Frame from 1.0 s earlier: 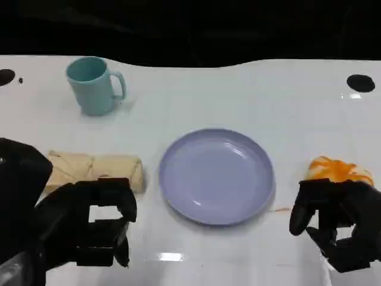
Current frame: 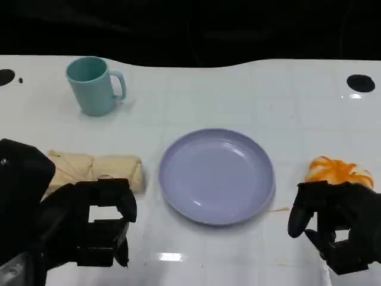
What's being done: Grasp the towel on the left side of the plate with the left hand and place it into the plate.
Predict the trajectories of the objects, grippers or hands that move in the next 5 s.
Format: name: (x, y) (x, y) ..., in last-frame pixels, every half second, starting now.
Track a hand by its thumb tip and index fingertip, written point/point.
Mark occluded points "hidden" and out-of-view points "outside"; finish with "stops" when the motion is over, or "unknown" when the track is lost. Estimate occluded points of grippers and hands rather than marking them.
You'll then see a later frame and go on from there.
rolled beige towel: (88, 172) (88, 172) (88, 172) (88, 172) (87, 172) (86, 171) (85, 170) (123, 153) (171, 130) (209, 156) (211, 171)
left black robot hand: (126, 265)/(133, 220) (135, 239)/(152, 199) (142, 215)/(154, 153) (119, 205)/(138, 128) (107, 190)/(122, 134) (97, 186)/(105, 151) (94, 188)/(103, 150) (130, 172)/(141, 133) (177, 151)/(190, 112) (206, 176)/(231, 138) (209, 192)/(238, 153)
right black robot hand: (305, 230)/(293, 235) (304, 231)/(292, 235) (301, 231)/(288, 235) (299, 229)/(287, 234) (298, 230)/(286, 235) (299, 233)/(287, 238) (299, 232)/(287, 238) (296, 233)/(283, 238) (291, 235)/(278, 239) stops

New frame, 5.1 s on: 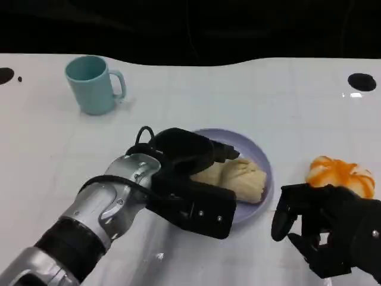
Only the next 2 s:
left black robot hand: (208, 194)/(238, 154) (196, 177)/(231, 132) (169, 198)/(200, 157) (138, 229)/(163, 192) (131, 254)/(141, 208)
right black robot hand: (289, 234)/(277, 239) (290, 233)/(278, 238) (291, 233)/(279, 237) (292, 232)/(279, 237) (297, 232)/(285, 236)

